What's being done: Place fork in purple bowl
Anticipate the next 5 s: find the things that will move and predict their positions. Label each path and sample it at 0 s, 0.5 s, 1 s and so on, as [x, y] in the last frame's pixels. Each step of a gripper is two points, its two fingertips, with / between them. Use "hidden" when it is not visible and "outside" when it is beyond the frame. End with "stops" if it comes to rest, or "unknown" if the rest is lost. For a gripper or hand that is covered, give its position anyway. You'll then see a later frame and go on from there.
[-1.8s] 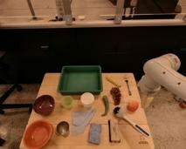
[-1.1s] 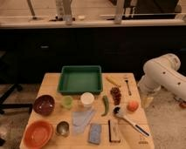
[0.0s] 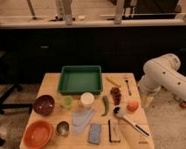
robot's right gripper: [143, 107]/[138, 87] [143, 107]/[138, 86] [141, 102]/[141, 84] [136, 100]/[138, 82] [133, 99]/[135, 83] [131, 98]/[133, 83] [132, 98]/[133, 83] [131, 96]/[138, 82] [130, 96]/[137, 83] [129, 95]/[136, 83] [130, 93]/[138, 82]

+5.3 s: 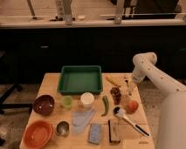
robot's right gripper: [129, 92]/[138, 81] [127, 93]/[135, 82] [127, 95]/[135, 83] [127, 95]/[134, 84] [127, 95]/[134, 84] [127, 94]/[133, 83] [126, 94]/[131, 83] [125, 94]/[130, 84] [127, 90]/[128, 87] [127, 89]/[127, 88] [127, 89]/[127, 88]

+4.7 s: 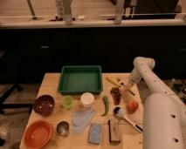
metal fork: [125, 86] [125, 87] [124, 85] [124, 83] [123, 81] [118, 81] [114, 81] [111, 82] [110, 82] [107, 82] [94, 83]
robot's right gripper: [127, 89]/[128, 88] [127, 89]/[127, 88] [127, 87]/[127, 86] [128, 83]/[129, 82] [126, 81]/[126, 81] [120, 81]/[120, 80] [115, 82]/[115, 81] [112, 83]/[112, 82] [112, 83]/[112, 82] [110, 83]/[110, 82] [96, 82]/[96, 81]

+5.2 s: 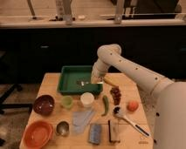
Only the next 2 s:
metal fork: [89, 83] [83, 85] [77, 87] [74, 88] [74, 88]
robot's right gripper: [93, 83]/[92, 82] [87, 85]/[86, 84] [80, 86]/[80, 85] [77, 87]/[76, 86] [77, 87]/[76, 86]

